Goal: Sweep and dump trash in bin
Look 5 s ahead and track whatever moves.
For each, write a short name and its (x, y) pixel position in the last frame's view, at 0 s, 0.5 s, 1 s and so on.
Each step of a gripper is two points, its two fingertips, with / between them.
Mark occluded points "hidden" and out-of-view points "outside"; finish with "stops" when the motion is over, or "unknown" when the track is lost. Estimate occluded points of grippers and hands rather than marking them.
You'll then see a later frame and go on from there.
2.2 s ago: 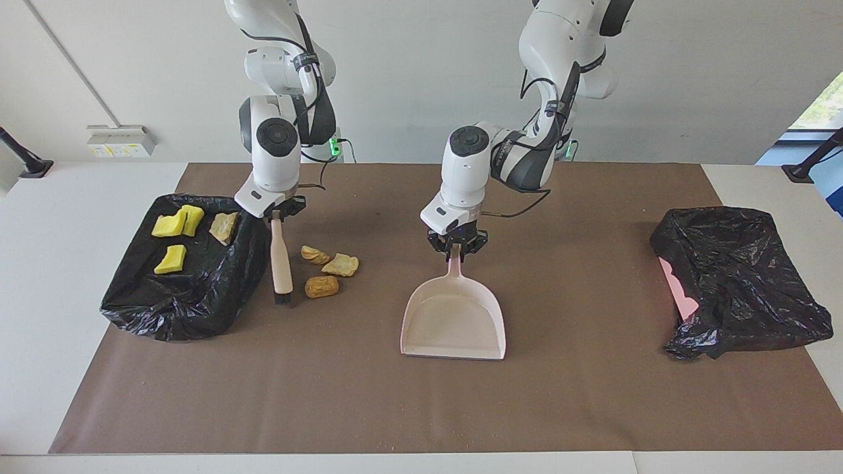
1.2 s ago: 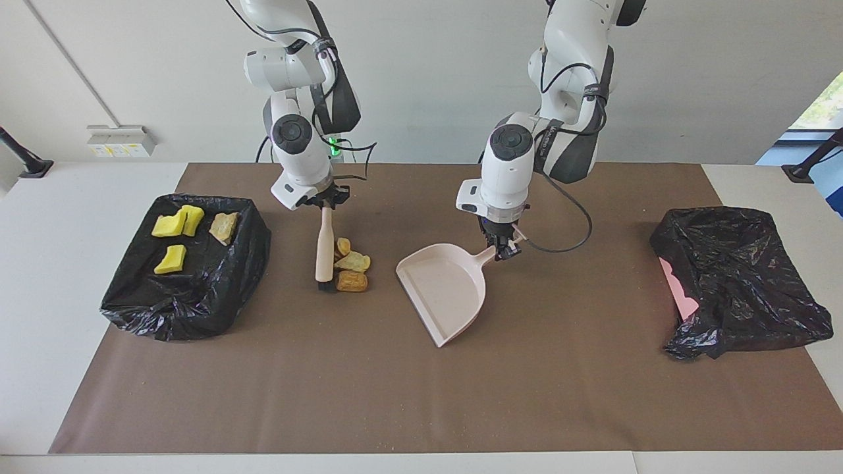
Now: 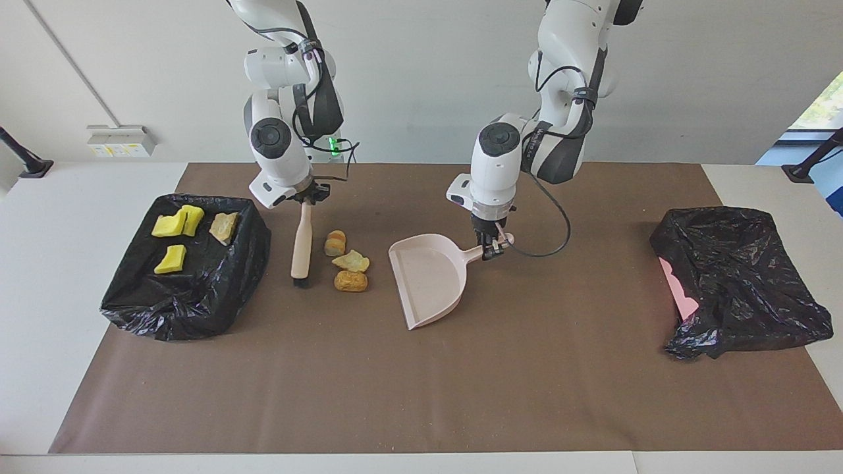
wooden-handled brush: (303, 242) (350, 237) (363, 231) (353, 241) (338, 261) (374, 245) (398, 220) (392, 202) (413, 193) (421, 198) (419, 202)
pink dustpan: (429, 276) (425, 266) (426, 266) (428, 267) (431, 269) (430, 269) (433, 271) (462, 273) (529, 261) (603, 238) (673, 215)
small striped croissant piece: (336, 244) (365, 242) (382, 241) (387, 244) (386, 246) (393, 245) (409, 244) (432, 248) (489, 238) (563, 212) (632, 190)
pale yellow bread piece: (352, 262) (376, 262) (397, 265) (417, 270) (419, 270) (429, 268) (447, 267) (476, 269) (542, 258) (614, 237) (683, 217)
golden brown bread roll: (350, 280) (363, 285) (371, 289) (375, 291) (376, 291) (399, 289) (436, 288) (466, 290) (532, 280) (605, 257) (677, 231)
robot's left gripper: (477, 243)/(481, 252) (477, 240)/(481, 249) (478, 240)/(482, 249) (479, 239)/(484, 248) (479, 239)/(484, 248) (480, 239)/(485, 247) (481, 239)/(487, 248) (513, 245)/(519, 254) (584, 230)/(592, 240) (663, 216)/(671, 226) (732, 200)/(740, 209)
robot's right gripper: (326, 200)/(335, 200) (375, 197)/(384, 196) (383, 181)/(392, 180) (327, 207)/(337, 206) (337, 218)/(346, 216) (390, 192)/(398, 189) (385, 178)/(394, 175) (392, 156)/(402, 156) (415, 152)/(424, 152) (420, 167)/(428, 167) (417, 171)/(426, 171)

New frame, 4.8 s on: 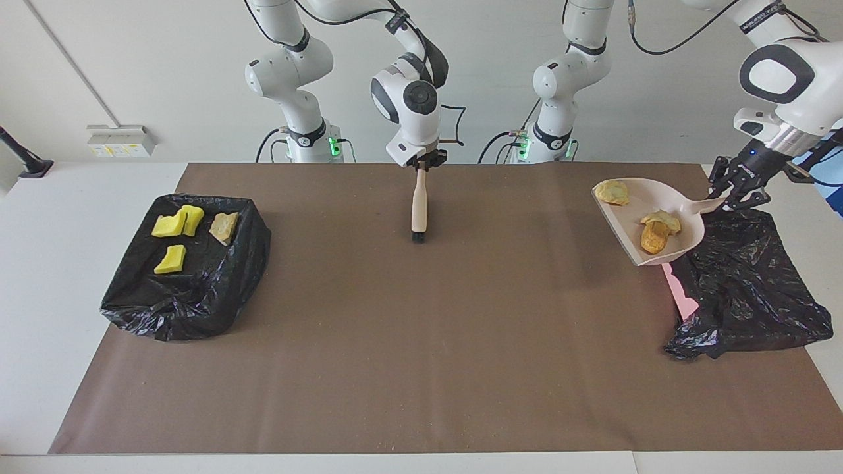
pink dustpan: (651, 219) (712, 208) (748, 214) (807, 235) (807, 236) (801, 237) (767, 245) (711, 259) (604, 298) (532, 315) (484, 322)
small striped croissant piece: (613, 192) (666, 185) (696, 193) (733, 225) (706, 246) (706, 246) (706, 246) hidden (706, 246) stops
pale yellow bread piece: (661, 221) (723, 209) (760, 212) (807, 228) (756, 229) (732, 234) hidden hidden (728, 238) stops
golden brown bread roll: (655, 236) (719, 222) (751, 227) (786, 249) (741, 256) (742, 257) hidden hidden (748, 261) stops
robot's left gripper: (710, 204)/(718, 213) (771, 186)/(783, 194) outside outside outside outside (825, 192)/(839, 202) (706, 218)/(719, 225) (604, 246)/(617, 251) (507, 257)/(520, 259) (454, 262)/(467, 263)
robot's right gripper: (418, 169)/(427, 170) (417, 172)/(426, 172) (413, 173)/(435, 172) (401, 182)/(435, 181) (359, 183)/(398, 184) (332, 168)/(376, 168) (310, 164)/(355, 166) (229, 160)/(276, 161) (195, 157)/(245, 155) stops

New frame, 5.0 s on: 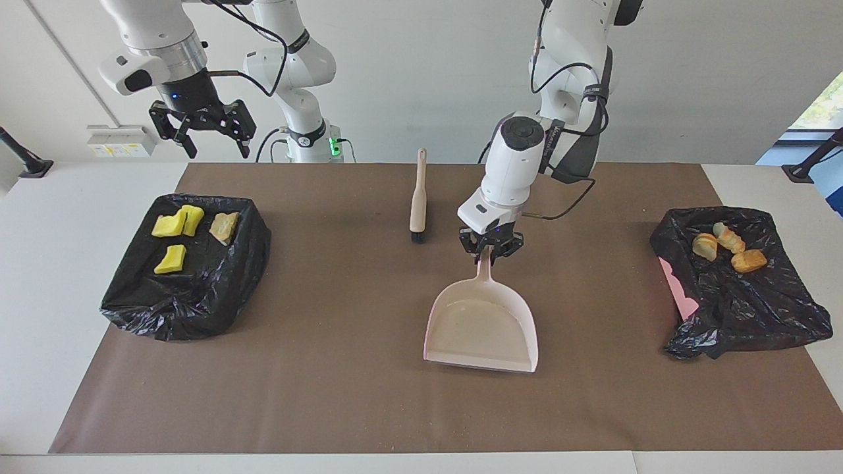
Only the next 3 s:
pink dustpan: (481, 323) (435, 328) stops
robot's left gripper: (452, 261)/(464, 262) (424, 269)/(436, 269) (415, 272)/(441, 271) (461, 248)/(500, 250) (567, 203)/(610, 209) (640, 164)/(687, 170) (657, 149)/(705, 155)

